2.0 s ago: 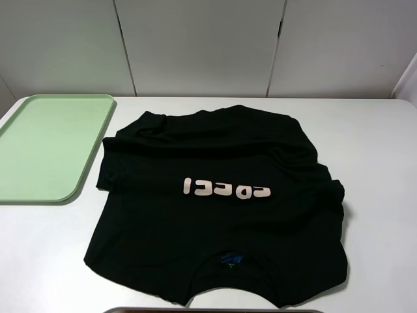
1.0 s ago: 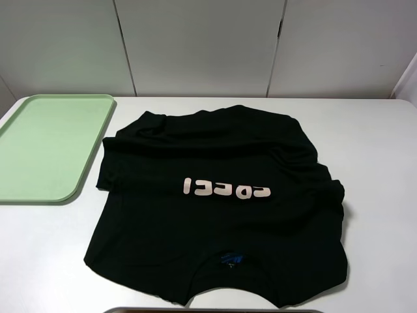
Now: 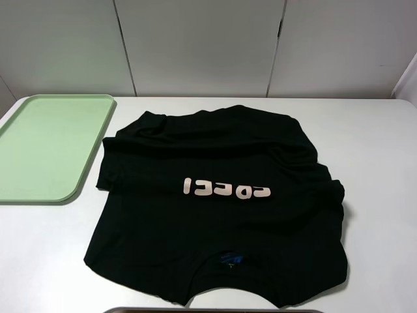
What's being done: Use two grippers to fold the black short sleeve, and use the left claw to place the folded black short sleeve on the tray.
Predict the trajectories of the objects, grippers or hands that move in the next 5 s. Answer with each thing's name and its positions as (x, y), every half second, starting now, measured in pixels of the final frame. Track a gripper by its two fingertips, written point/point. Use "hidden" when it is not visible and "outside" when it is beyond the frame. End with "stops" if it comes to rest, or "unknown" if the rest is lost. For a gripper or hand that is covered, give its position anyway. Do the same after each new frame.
left gripper: outside outside outside (22, 142)/(5, 100) (64, 139)/(38, 94) (82, 150)/(67, 102) (87, 163)/(81, 115) (91, 172)/(91, 123) (92, 171)/(91, 122) (98, 178)/(98, 134) (111, 185)/(115, 149)
right gripper: outside outside outside (389, 148)/(410, 104) (344, 165)/(370, 116) (335, 183)/(343, 142) (330, 198)/(338, 162) (328, 210)/(335, 180) (332, 206)/(334, 198) stops

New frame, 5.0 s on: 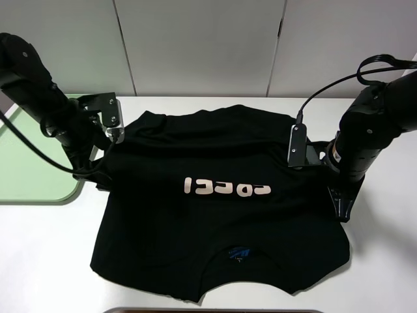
black short-sleeve shirt: (221, 199) (221, 199) (221, 199) (220, 199) (218, 192) (222, 160) (225, 107) (218, 96) (214, 145) (210, 183) (208, 176)
left gripper: (111, 185)/(115, 149) (114, 188)/(120, 158) (115, 189)/(121, 170) (115, 190)/(119, 182) (115, 178)/(117, 174) (112, 139)/(114, 136) (103, 106)/(106, 102) outside outside (85, 121)/(89, 118) (86, 117)/(89, 115)
right gripper: (332, 205)/(334, 200) (332, 205)/(334, 200) (331, 205)/(333, 200) (330, 205)/(332, 200) (318, 193)/(320, 188) (337, 157)/(338, 152) (370, 125)/(371, 121) outside outside (310, 113)/(312, 110) (317, 113)/(319, 110)

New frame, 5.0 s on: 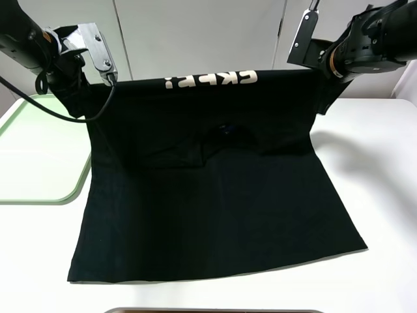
black short-sleeve shirt: (208, 176) (211, 200) (211, 213) (207, 226) stops
left gripper: (86, 117)/(89, 115) (86, 164)/(89, 161) (76, 194)/(80, 192) (59, 226)/(64, 224) (40, 237)/(53, 228) (75, 209)/(85, 201) (95, 202)/(104, 193) (93, 183)/(102, 175) outside outside outside
right gripper: (317, 113)/(319, 110) (324, 151)/(326, 148) (339, 176)/(343, 173) (347, 208)/(351, 205) (352, 220)/(361, 222) (329, 194)/(337, 194) (304, 182)/(312, 182) (294, 173)/(303, 173) (291, 169)/(299, 170) (287, 166)/(295, 166) (282, 164)/(289, 165)

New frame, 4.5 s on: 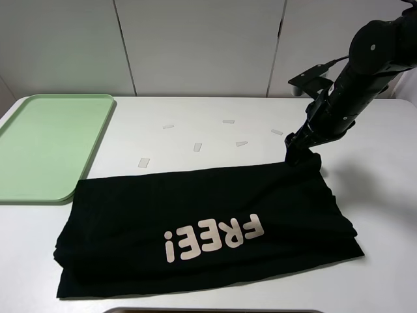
right gripper: (287, 166)/(295, 166) (281, 164)/(289, 165) (275, 163)/(282, 163) (255, 171)/(263, 172) (222, 201)/(241, 202) (208, 238)/(231, 235) (205, 283)/(216, 284) (206, 269)/(219, 270) (222, 180)/(248, 179) (276, 160)/(307, 160) (291, 160)/(316, 166)

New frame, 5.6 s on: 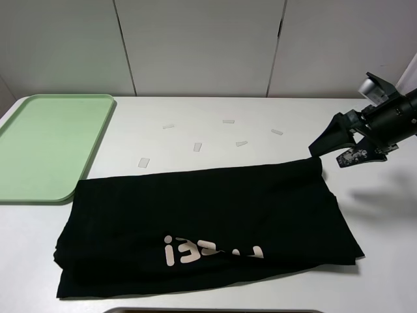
black short-sleeve shirt: (207, 228) (207, 228) (207, 228) (207, 228) (207, 228) (218, 226) (264, 207) (298, 198) (304, 197) (293, 198) (277, 199)
right gripper: (311, 155)/(339, 165) (344, 180)/(385, 187) (332, 202)/(372, 208) (303, 198)/(335, 198) (300, 200)/(309, 201) (305, 197)/(312, 199) (342, 177)/(347, 179) (382, 178)/(387, 179) (378, 182)/(383, 183) (346, 184)/(351, 185) (312, 182)/(318, 184)

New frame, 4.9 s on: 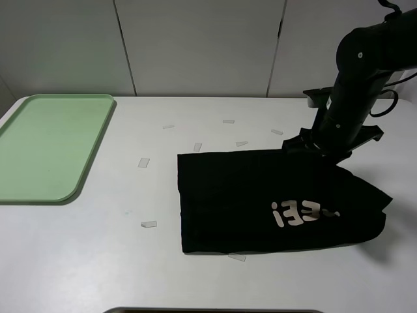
black short-sleeve shirt: (279, 200) (266, 198) stops
right gripper: (315, 184)/(320, 185) (298, 174)/(306, 175) (271, 173)/(301, 172) (315, 181)/(356, 172) (314, 198)/(356, 194) (277, 203)/(315, 200) (268, 189)/(303, 185) (337, 83)/(348, 66) (390, 28)/(395, 5) outside outside

